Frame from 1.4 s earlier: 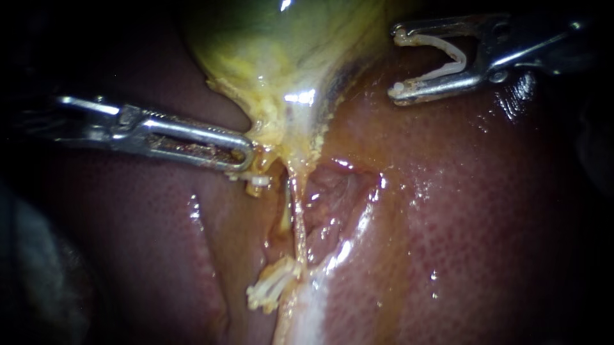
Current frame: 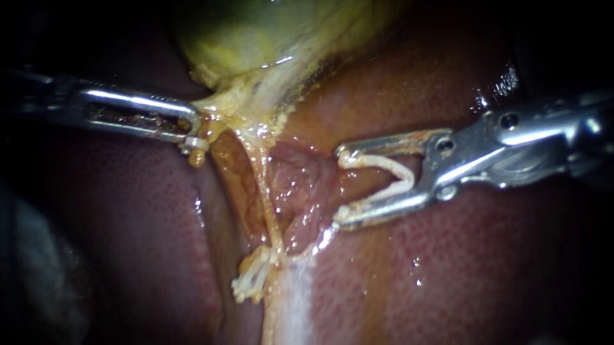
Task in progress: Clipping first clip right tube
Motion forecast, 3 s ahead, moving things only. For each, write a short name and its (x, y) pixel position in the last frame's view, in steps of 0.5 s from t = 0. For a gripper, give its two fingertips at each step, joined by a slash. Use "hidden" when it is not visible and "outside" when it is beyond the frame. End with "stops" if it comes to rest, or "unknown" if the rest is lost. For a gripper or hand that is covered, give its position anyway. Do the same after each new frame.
white surgical clip: (380, 183) (326, 225) (287, 243) (270, 249) (264, 272) (260, 263) (257, 258)
thin pale tissue tube: (268, 203) (268, 203) (265, 205) (265, 204) (258, 211) stops
right gripper: (339, 155)/(337, 219) (292, 201)/(286, 257) (258, 218)/(247, 273) (237, 229)/(230, 278) (224, 254)/(223, 307) (219, 256)/(218, 285) (216, 257)/(216, 271)

